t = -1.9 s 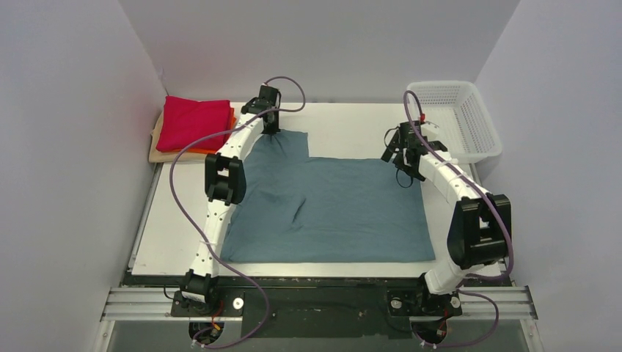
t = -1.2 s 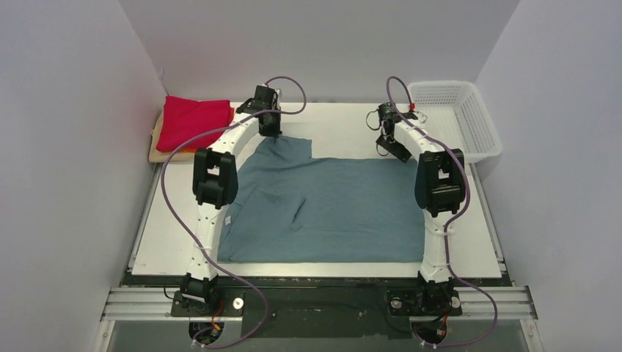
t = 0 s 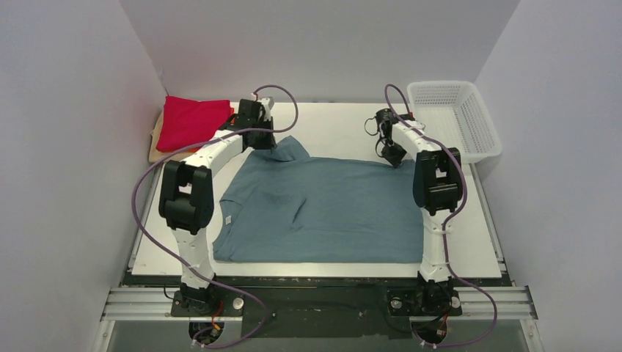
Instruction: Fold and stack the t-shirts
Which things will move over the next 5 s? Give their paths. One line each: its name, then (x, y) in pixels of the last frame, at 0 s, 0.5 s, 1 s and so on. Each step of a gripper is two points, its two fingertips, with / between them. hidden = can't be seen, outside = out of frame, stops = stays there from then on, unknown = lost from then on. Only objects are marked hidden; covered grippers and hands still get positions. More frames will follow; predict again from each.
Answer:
blue-grey t-shirt: (322, 208) (322, 214) (323, 219) (323, 223) stops
robot's left gripper: (275, 145)/(275, 145) (274, 161)/(274, 161) (264, 186)/(264, 186) (250, 189)/(250, 189) (246, 178)/(246, 178) (253, 213)/(253, 213) (243, 245)/(262, 239) (259, 213)/(284, 208) (268, 232)/(291, 228) (284, 248)/(305, 249) (260, 223)/(284, 218)
robot's right gripper: (395, 164)/(395, 164) (394, 175)/(394, 175) (396, 190)/(396, 190) (399, 195)/(399, 195) (401, 189)/(401, 189) (401, 190)/(401, 190) (402, 209)/(415, 213) (385, 195)/(410, 203) (378, 213)/(400, 221) stops

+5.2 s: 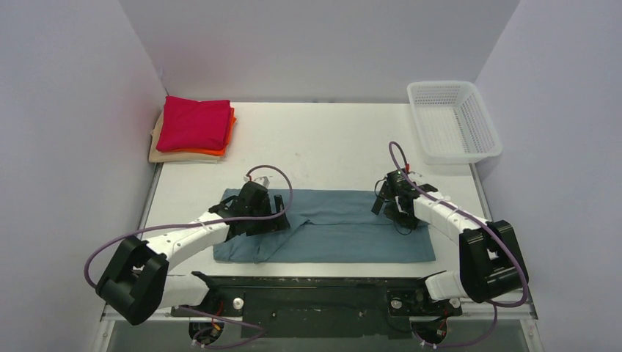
blue-grey t-shirt: (325, 226) (325, 226) (325, 226) (325, 226) (325, 226) (327, 231) (328, 231) (328, 231) (330, 224) (337, 198) (322, 208)
robot's left gripper: (266, 230)/(290, 226) (280, 237)/(303, 236) (301, 252)/(325, 257) (259, 227)/(283, 221) (272, 251)/(295, 249) (289, 261)/(312, 266) (284, 247)/(310, 252) (250, 253)/(277, 253) (249, 242)/(275, 238) (268, 161)/(291, 161) (302, 126)/(319, 120)
robot's right gripper: (378, 213)/(400, 222) (378, 216)/(400, 224) (378, 216)/(400, 224) (378, 216)/(401, 224) (378, 216)/(401, 224) (379, 217)/(401, 226) (379, 217)/(401, 226) (380, 217)/(403, 225) (380, 220)/(403, 228) (364, 235)/(386, 241) (295, 274)/(312, 267)

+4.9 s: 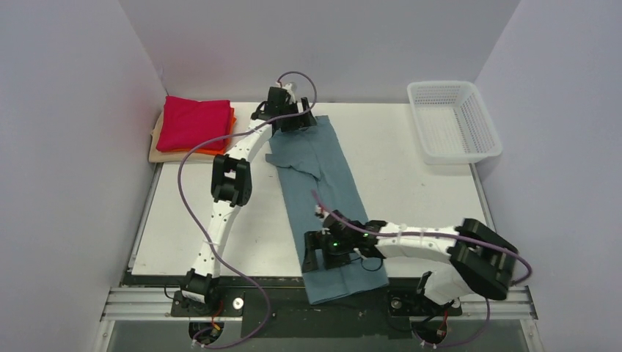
blue-grey t-shirt: (324, 207) (312, 212) (312, 211) (312, 211) (312, 211) (312, 211) (315, 198) (315, 195) (315, 195) (315, 193) (314, 181)
robot's left gripper: (299, 127)/(317, 122) (316, 121)/(328, 110) (288, 90)/(305, 78) (264, 220)/(289, 216) (276, 238)/(299, 234) (264, 253)/(288, 246) (260, 264)/(284, 256) (266, 276)/(287, 270) (279, 279)/(287, 276) (285, 275)/(285, 275) (292, 228)/(292, 228)
robot's right gripper: (305, 271)/(323, 266) (280, 276)/(297, 265) (308, 247)/(329, 241) (337, 275)/(356, 274) (319, 223)/(340, 224) (305, 191)/(326, 192) (304, 165)/(324, 168) (307, 167)/(329, 168) (343, 269)/(360, 268) (347, 273)/(347, 273) (340, 224)/(340, 224)

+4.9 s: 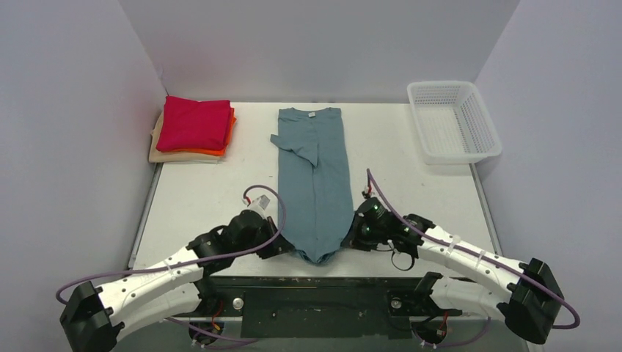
blue-grey t-shirt: (314, 186) (314, 169) (314, 163) (314, 163) (314, 163) (314, 163) (313, 184) (309, 198) (307, 189) (306, 180) (305, 176)
robot's left gripper: (293, 246)/(293, 246) (288, 193)/(288, 193) (286, 175)/(286, 175) (274, 171)/(291, 163) (275, 205)/(292, 198) (284, 215)/(286, 215) (284, 234)/(284, 234) (276, 252)/(276, 252) (269, 186)/(269, 186) (270, 156)/(270, 156) (272, 152)/(272, 152)
robot's right gripper: (341, 242)/(341, 242) (339, 189)/(339, 189) (339, 170)/(339, 170) (336, 162)/(350, 166) (350, 203)/(362, 207) (349, 210)/(351, 211) (350, 230)/(350, 230) (346, 252)/(346, 252) (347, 176)/(347, 176) (343, 153)/(343, 153) (337, 147)/(337, 147)

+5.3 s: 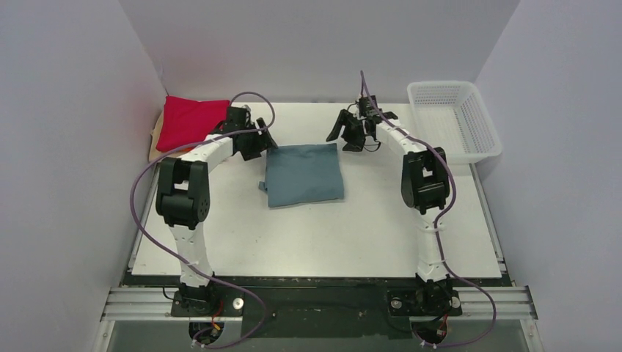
blue-grey t-shirt: (304, 175) (304, 175) (305, 176) (306, 176) (306, 176) (308, 175) (303, 167) (265, 144) (227, 118) (214, 109) (200, 112)
robot's left gripper: (260, 154)/(277, 145) (282, 164)/(299, 154) (282, 194)/(298, 183) (265, 184)/(284, 174) (258, 182)/(280, 174) (272, 179)/(292, 173) (284, 166)/(285, 166) (240, 126)/(241, 126) (212, 95)/(212, 95) (199, 91)/(199, 91) (178, 105)/(178, 105)
robot's right gripper: (329, 139)/(341, 144) (316, 157)/(329, 163) (320, 182)/(328, 189) (341, 168)/(357, 178) (365, 174)/(388, 180) (378, 191)/(403, 197) (387, 195)/(413, 201) (390, 197)/(416, 202) (389, 203)/(414, 207) (389, 204)/(415, 208) (388, 208)/(413, 213)

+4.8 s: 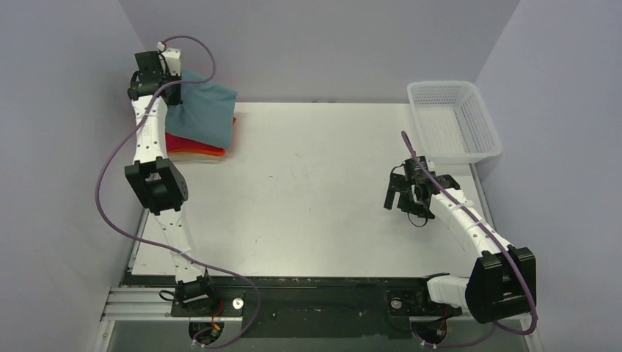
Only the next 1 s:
robot's left gripper: (177, 100)/(178, 100) (173, 111)/(174, 111) (141, 102)/(166, 96)

